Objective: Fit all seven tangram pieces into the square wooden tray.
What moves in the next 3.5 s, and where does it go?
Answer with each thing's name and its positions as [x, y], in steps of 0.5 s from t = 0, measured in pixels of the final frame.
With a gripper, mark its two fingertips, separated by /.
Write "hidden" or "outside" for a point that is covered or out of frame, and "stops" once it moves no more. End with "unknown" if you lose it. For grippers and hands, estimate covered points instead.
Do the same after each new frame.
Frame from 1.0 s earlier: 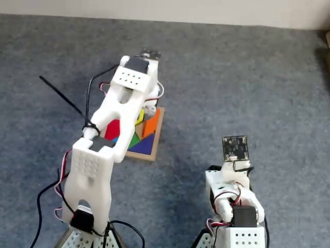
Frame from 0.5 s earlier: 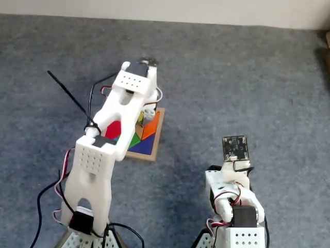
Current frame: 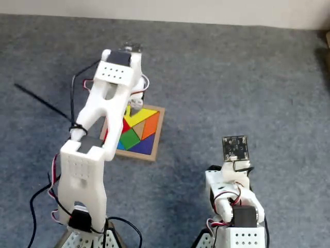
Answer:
left gripper: [133, 116]/[129, 115] [122, 118]/[118, 117] [109, 134]/[105, 132] [103, 152]/[98, 151] [96, 166]/[92, 165] [94, 171]/[90, 171] [92, 176]/[88, 177] [92, 179]/[88, 180]
right gripper: [225, 176]/[230, 176] [225, 176]/[230, 176] [225, 177]/[230, 177] [225, 180]/[230, 180] [225, 183]/[229, 183] stops

